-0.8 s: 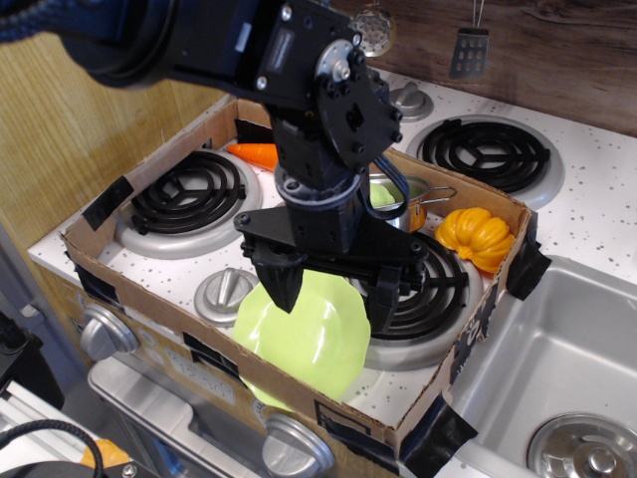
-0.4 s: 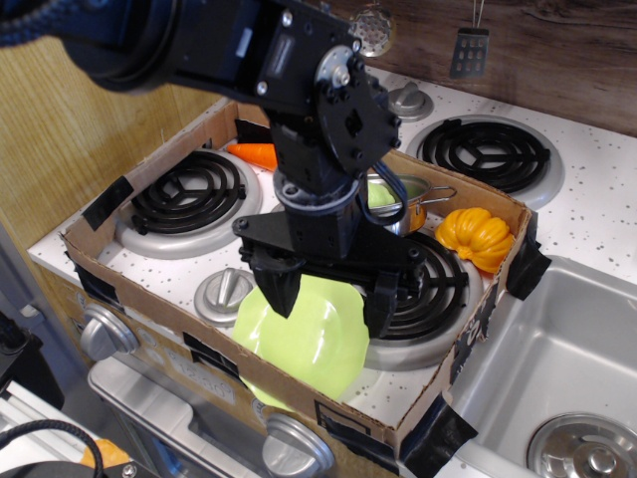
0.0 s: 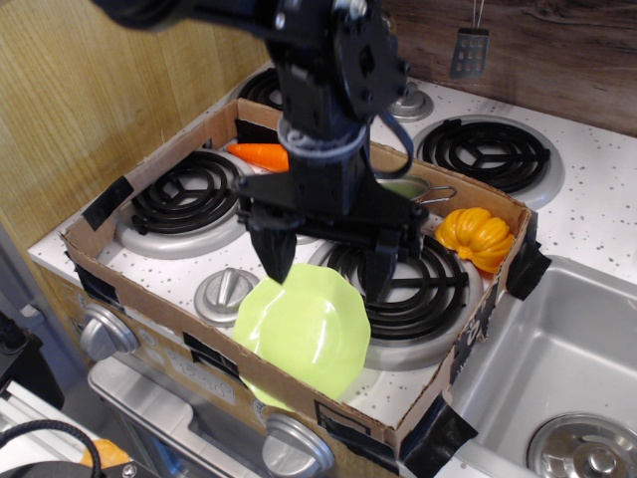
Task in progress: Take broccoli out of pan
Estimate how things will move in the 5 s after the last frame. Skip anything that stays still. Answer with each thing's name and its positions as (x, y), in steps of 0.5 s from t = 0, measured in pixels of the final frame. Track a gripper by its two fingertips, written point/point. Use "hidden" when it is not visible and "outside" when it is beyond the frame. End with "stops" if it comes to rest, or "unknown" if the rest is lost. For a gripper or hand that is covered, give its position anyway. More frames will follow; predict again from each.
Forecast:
black robot gripper: (279, 283)/(374, 302) (294, 243)/(381, 265) (309, 204)/(387, 228) (324, 164)/(394, 191) (324, 161)/(390, 186) (323, 166)/(387, 189) (334, 167)/(399, 188) (336, 197)/(404, 209) (336, 199)/(405, 212) (343, 197)/(407, 210) (347, 200)/(399, 211)

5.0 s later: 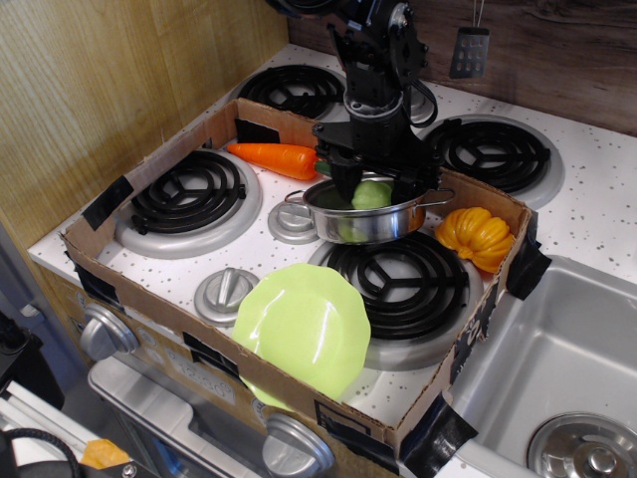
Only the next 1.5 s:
green toy broccoli: (372, 199) (370, 167) (313, 122) (245, 142)
black robot gripper: (347, 200)/(399, 211) (349, 169)/(393, 182) (294, 125)/(336, 138) (227, 142)/(266, 157)

